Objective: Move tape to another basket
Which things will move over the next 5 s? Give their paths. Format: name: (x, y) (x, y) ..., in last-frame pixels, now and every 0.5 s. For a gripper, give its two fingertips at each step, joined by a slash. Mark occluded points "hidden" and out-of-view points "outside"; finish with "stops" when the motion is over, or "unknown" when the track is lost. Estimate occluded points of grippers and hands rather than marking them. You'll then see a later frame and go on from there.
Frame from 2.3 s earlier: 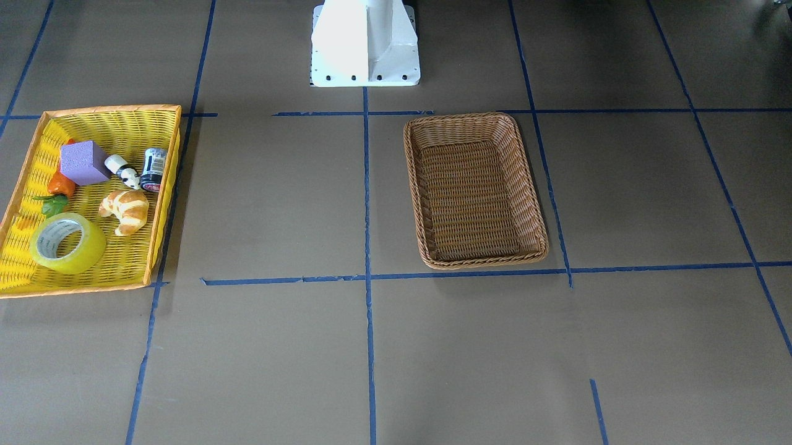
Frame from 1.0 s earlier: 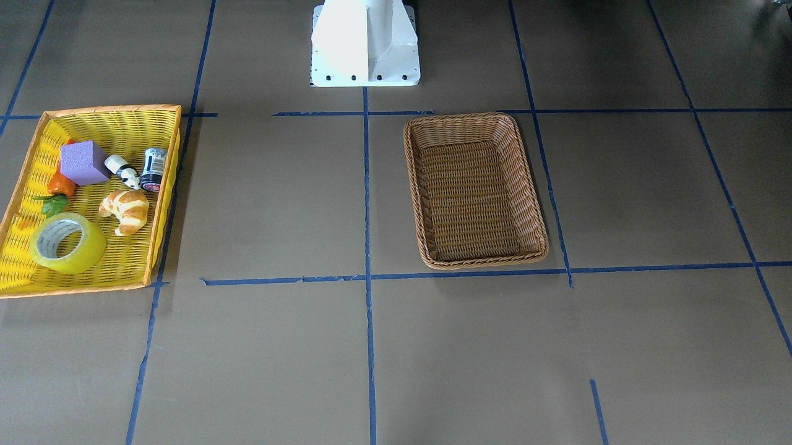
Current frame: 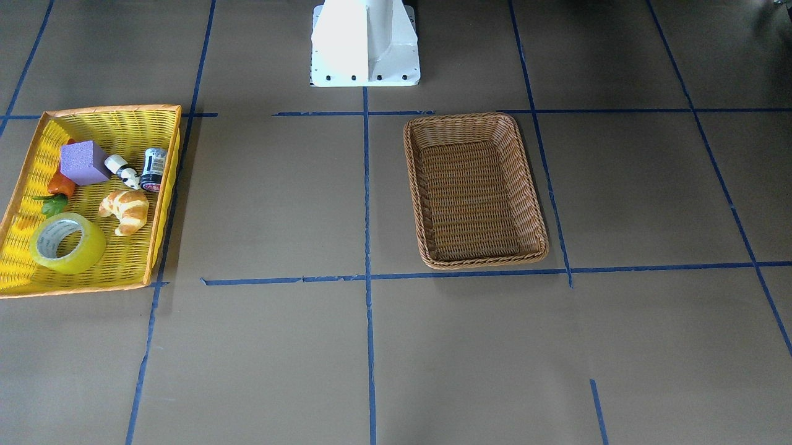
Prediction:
yellow tape roll: (68, 244) (68, 244) (68, 244) (68, 244) (68, 244) (66, 243) (62, 243) (57, 242) (73, 236) (100, 226) (185, 183)
robot's left gripper: outside outside outside outside outside outside outside outside outside outside (784, 155)/(746, 147)
robot's right gripper: outside outside (29, 238)/outside (52, 239)/(3, 243) (62, 239)/(14, 242) (73, 237)/(28, 241) (64, 240)/(49, 242) (54, 244)/(44, 246) (51, 247)/(41, 249) (92, 233)/(83, 234) (181, 183)/(173, 185)

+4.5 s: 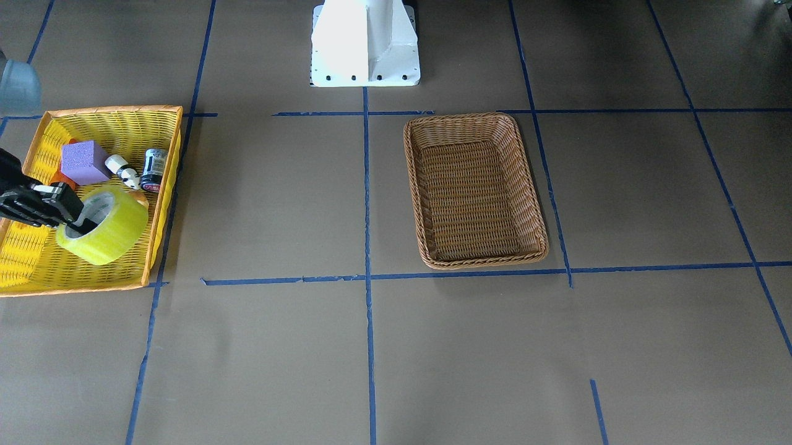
yellow tape roll: (103, 225) (193, 179) (263, 137) (288, 101) (313, 66) (335, 35) (349, 26) (361, 19) (370, 15) (379, 11) (386, 8)
robot's left gripper: outside (774, 155)/(737, 148) (658, 149)/(632, 141) (597, 121)/(577, 107) (545, 95)/(537, 72) (485, 56)/(495, 26) (415, 23)/outside (398, 15)/outside (387, 7)/outside (382, 5)/outside (380, 3)/outside
robot's right gripper: (97, 230)/(89, 231) (189, 180)/(181, 181) (268, 145)/(263, 147) (292, 112)/(288, 116) (322, 74)/(320, 80) (340, 51)/(338, 58) (352, 40)/(350, 47) (369, 27)/(367, 34) (377, 24)/(375, 30) (383, 20)/(381, 26) (387, 19)/(384, 25)

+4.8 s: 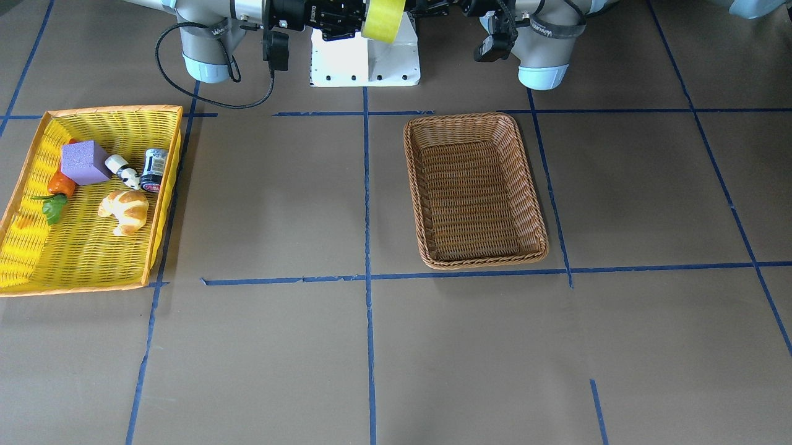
yellow tape roll: (385, 9) (388, 8) (390, 8) (413, 19) (436, 53) (454, 100) (472, 148) (474, 172) (471, 187) stops
robot's left gripper: (381, 4)/outside (380, 2)/outside outside outside (429, 38)/(429, 38) (434, 95)/(434, 95) (450, 145)/(449, 145) (453, 174)/(452, 174) (456, 178)/(453, 178) (476, 175)/(442, 171) (538, 171)/(494, 168)
robot's right gripper: (386, 19)/(383, 26) (387, 18)/(384, 25) (386, 6)/(377, 31) (383, 3)/(372, 33) (371, 35)/(356, 64) (337, 107)/(309, 133) (288, 180)/(248, 193) (240, 213)/(191, 221) (201, 226)/(148, 235) (151, 237)/(94, 247) (38, 229)/outside

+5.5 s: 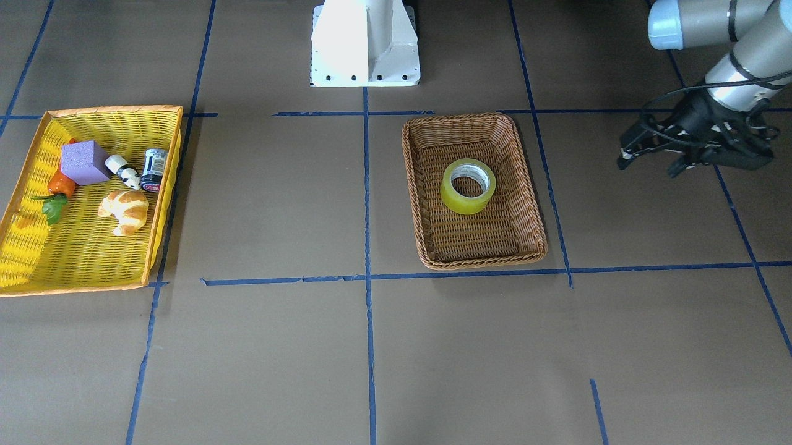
robot's left gripper: (663, 174)/(617, 167) (772, 162)/(722, 154) outside/(778, 151) outside outside outside stops

